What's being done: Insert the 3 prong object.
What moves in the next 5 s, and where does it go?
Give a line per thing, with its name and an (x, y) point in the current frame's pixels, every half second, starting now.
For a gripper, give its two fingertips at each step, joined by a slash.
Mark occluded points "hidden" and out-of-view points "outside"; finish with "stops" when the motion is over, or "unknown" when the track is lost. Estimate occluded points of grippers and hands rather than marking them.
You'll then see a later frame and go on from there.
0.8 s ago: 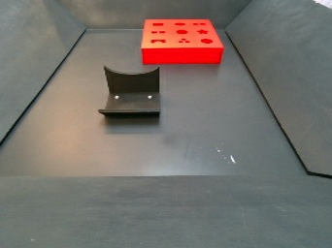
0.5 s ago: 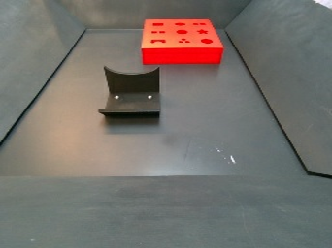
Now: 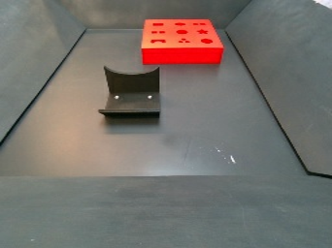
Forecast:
brown three-prong peg: hidden hidden (178, 1) (176, 4) (174, 7) (179, 6) (181, 10) (184, 12) (183, 16) (183, 19) (185, 21)
robot gripper: outside outside outside outside outside outside (173, 4)/(188, 1) (177, 5)/(191, 2) (175, 10)/(190, 7) (175, 13)/(190, 10) (177, 16)/(191, 13)

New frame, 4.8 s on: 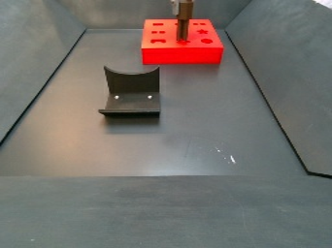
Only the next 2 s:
brown three-prong peg: (184, 20) (186, 24) (186, 29) (182, 37) (179, 37)
robot gripper: (176, 15)/(191, 11) (178, 19)/(192, 16) (178, 25)/(192, 22) (175, 34)/(188, 31) (172, 34)/(186, 31)

